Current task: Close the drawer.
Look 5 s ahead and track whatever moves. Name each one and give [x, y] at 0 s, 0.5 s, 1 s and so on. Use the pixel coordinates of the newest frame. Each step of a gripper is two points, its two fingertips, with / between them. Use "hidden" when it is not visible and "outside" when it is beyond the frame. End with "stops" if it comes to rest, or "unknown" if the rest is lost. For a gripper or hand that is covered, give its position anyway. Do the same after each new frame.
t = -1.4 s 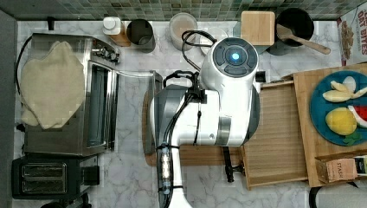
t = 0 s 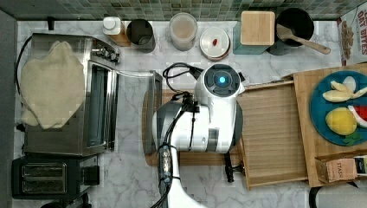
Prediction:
wooden drawer with black handle: [268, 135] [268, 135] [268, 135] [268, 135] [268, 135] [269, 135] [271, 135] [277, 134] [297, 131] [323, 128] [328, 127]
gripper: [205, 110]/[200, 108] [204, 122]/[200, 122] [202, 118]/[197, 118] [198, 123]/[193, 123] [200, 136]/[195, 137] [206, 135]/[202, 135] [221, 136]/[216, 137] [225, 137]/[221, 138] [249, 134]/[245, 135] [280, 130]/[275, 130] [279, 128]/[275, 128]

